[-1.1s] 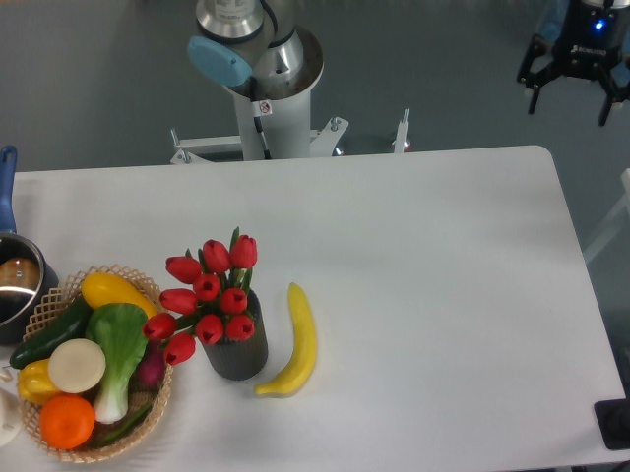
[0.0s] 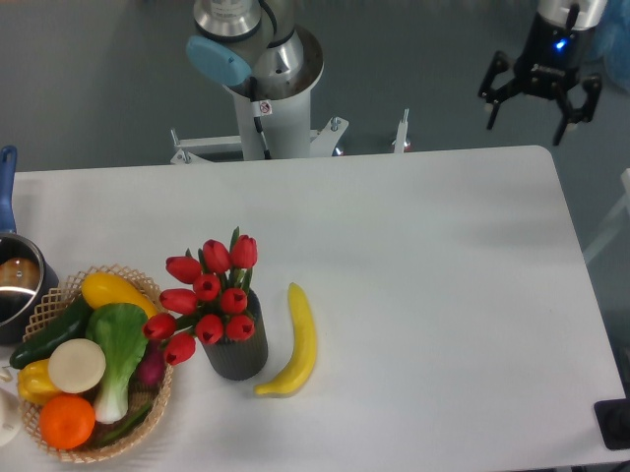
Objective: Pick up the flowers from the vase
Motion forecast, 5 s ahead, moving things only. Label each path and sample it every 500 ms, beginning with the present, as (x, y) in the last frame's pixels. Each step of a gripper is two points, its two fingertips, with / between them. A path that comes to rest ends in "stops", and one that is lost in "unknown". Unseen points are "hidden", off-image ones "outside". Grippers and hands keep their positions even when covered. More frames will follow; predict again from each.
gripper: (555, 141)/(494, 127) (491, 172)/(437, 151) (431, 214)/(380, 184) (380, 255)/(331, 218) (325, 275)/(279, 232) (287, 295)/(247, 248) (275, 306)/(237, 258) (256, 319)/(221, 269) (242, 318)/(208, 267) (235, 323)/(201, 271) (232, 324)/(199, 273)

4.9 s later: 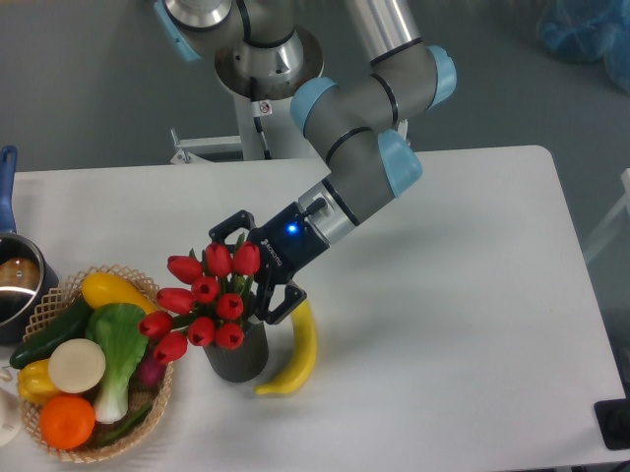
red tulip bouquet: (207, 303) (199, 300) (195, 301) (195, 300) (194, 291) (198, 259) (202, 223) (215, 199) (301, 182) (525, 157) (566, 150)
gripper: (232, 324)/(200, 273) (227, 323)/(199, 279) (221, 318)/(201, 288) (220, 316)/(202, 289) (216, 307)/(199, 281) (226, 288)/(206, 261) (223, 250)/(200, 220) (230, 229)/(203, 197) (309, 213)/(278, 185) (510, 174)/(477, 156) (563, 166)/(530, 151)

